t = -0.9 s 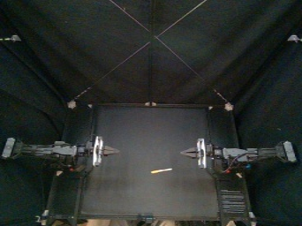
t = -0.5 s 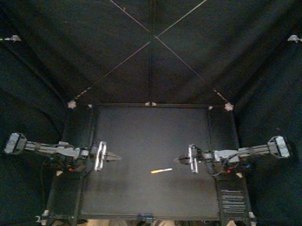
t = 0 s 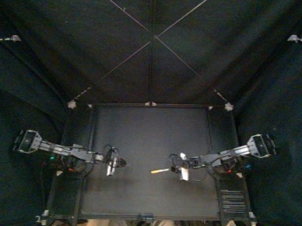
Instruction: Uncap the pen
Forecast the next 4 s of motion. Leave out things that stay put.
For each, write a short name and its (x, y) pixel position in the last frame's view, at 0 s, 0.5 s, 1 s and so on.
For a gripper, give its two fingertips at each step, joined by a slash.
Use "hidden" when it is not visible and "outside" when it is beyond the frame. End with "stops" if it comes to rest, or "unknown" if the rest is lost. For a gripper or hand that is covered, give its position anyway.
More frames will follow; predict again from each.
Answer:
white pen with orange cap: (161, 171) (161, 171) (161, 169) (159, 168) (152, 160) (148, 156) (147, 155) stops
robot's left gripper: (127, 166)/(127, 166) (131, 163)/(129, 171) (131, 163)/(129, 172) (134, 160)/(132, 170) (136, 152)/(136, 162) (136, 151)/(136, 162) (137, 149)/(138, 160) (138, 149)/(138, 159) (138, 151)/(139, 157)
robot's right gripper: (174, 175)/(174, 174) (172, 179)/(172, 169) (173, 177)/(173, 167) (171, 174)/(171, 170) (162, 164)/(162, 161) (158, 160)/(158, 157) stops

